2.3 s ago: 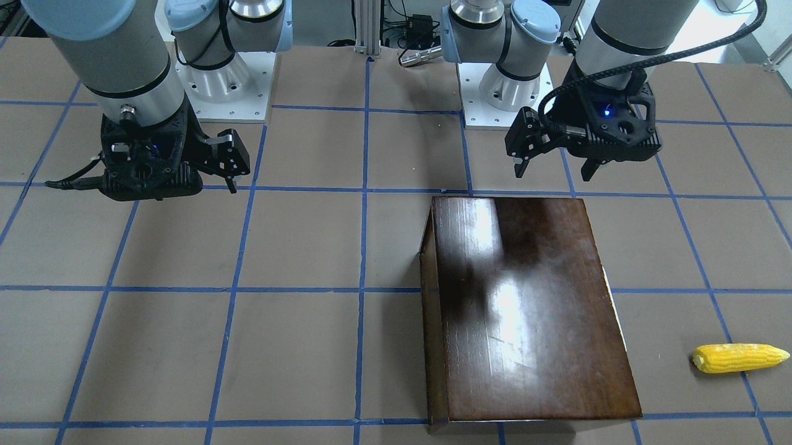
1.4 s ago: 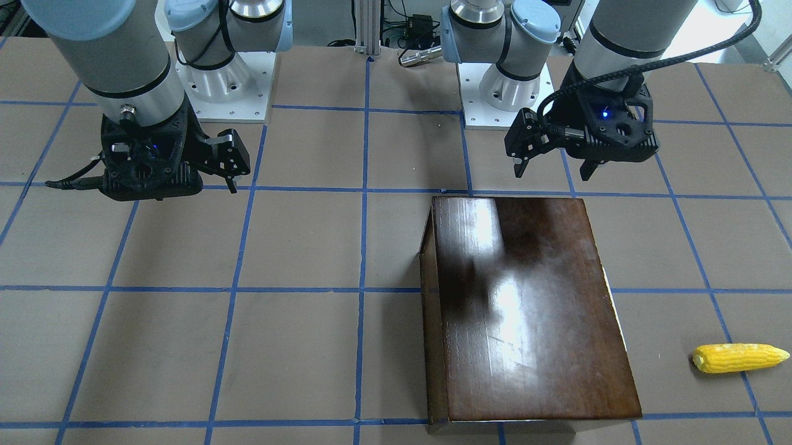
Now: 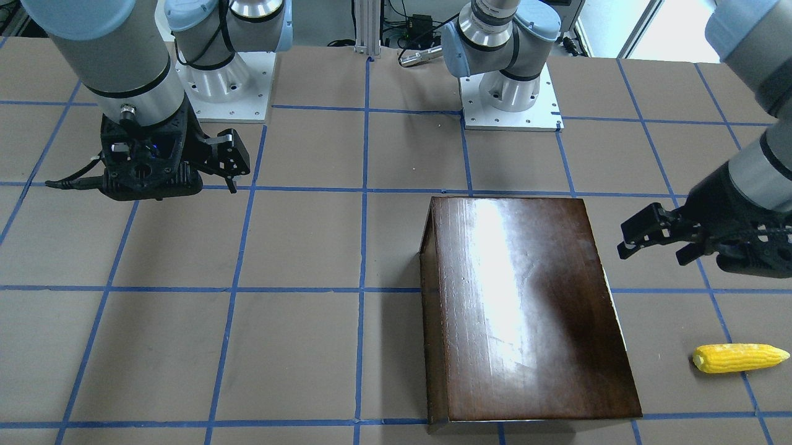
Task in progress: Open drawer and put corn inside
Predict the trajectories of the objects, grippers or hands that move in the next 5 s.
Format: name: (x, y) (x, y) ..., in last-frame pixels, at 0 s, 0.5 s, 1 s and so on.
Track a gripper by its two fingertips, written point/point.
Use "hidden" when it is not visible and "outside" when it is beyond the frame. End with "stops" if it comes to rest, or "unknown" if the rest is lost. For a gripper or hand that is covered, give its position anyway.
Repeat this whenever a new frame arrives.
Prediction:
wooden drawer: hidden hidden hidden hidden hidden hidden hidden hidden (561, 310) (573, 310) (581, 310)
robot's left gripper: (673, 260)/(619, 254) (686, 302)/(638, 290) (673, 325)/(629, 313) (660, 326)/(619, 319) (650, 328)/(611, 321) (639, 326)/(601, 319) (636, 326)/(599, 319) (642, 326)/(604, 320) (654, 324)/(614, 318) (668, 321)/(628, 317) (673, 321)/(634, 317)

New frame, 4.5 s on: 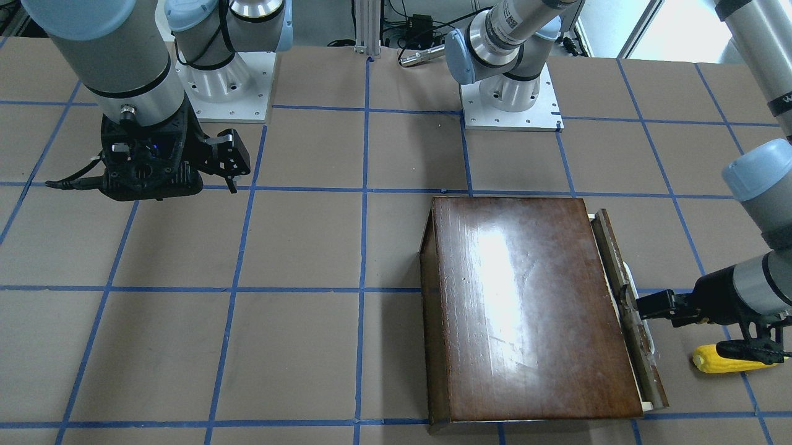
wooden drawer: (573, 310) (581, 310) (593, 310) (602, 310) (609, 310) (615, 310) stops
robot's left gripper: (668, 322)/(628, 317) (673, 321)/(633, 317) (686, 318)/(648, 315) (697, 314)/(659, 313) (706, 312)/(668, 310) (714, 311)/(676, 309) (730, 310)/(690, 308) (772, 315)/(723, 306) (789, 339)/(735, 314) (784, 356)/(740, 314) (764, 377)/(737, 330)

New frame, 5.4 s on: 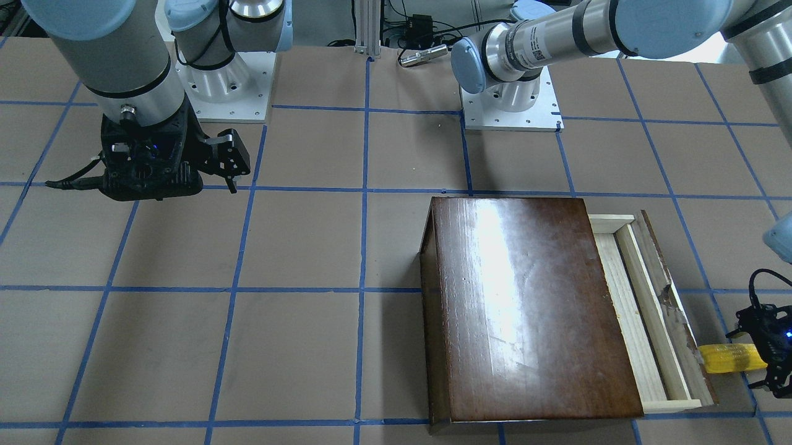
yellow corn cob: (740, 358) (740, 358) (740, 358) (745, 357) (762, 350) (779, 343) (767, 337) (750, 332) (731, 326) (701, 321) (671, 317)
robot's left gripper: (751, 384)/(730, 338) (747, 381)/(728, 336) (743, 369)/(732, 344) (752, 367)/(745, 355) (783, 355)/(771, 343) outside/(777, 331) (791, 338)/(774, 330) (767, 334)/(749, 328) (728, 323)/(712, 321) (680, 317)/(666, 317) (654, 316)/(641, 316)

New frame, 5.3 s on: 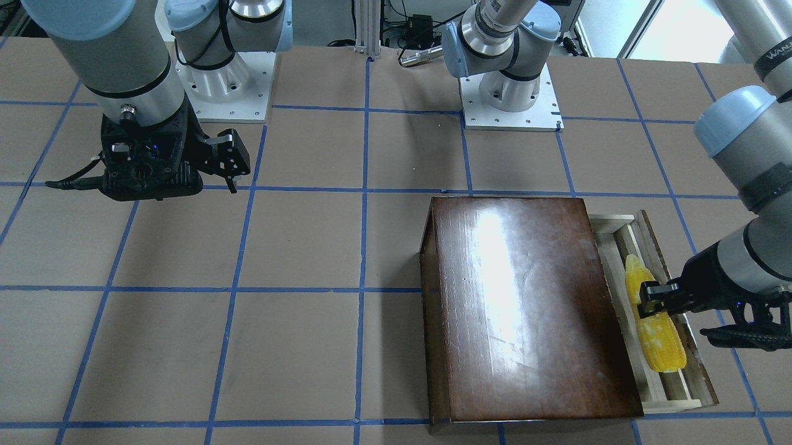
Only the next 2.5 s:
yellow corn cob: (653, 314) (631, 314) (618, 314) stops
robot's left gripper: (653, 313)/(639, 313) (675, 307)/(640, 307) (691, 295)/(639, 295) (689, 267)/(633, 266) (621, 224)/(560, 222) (575, 181)/(515, 180)

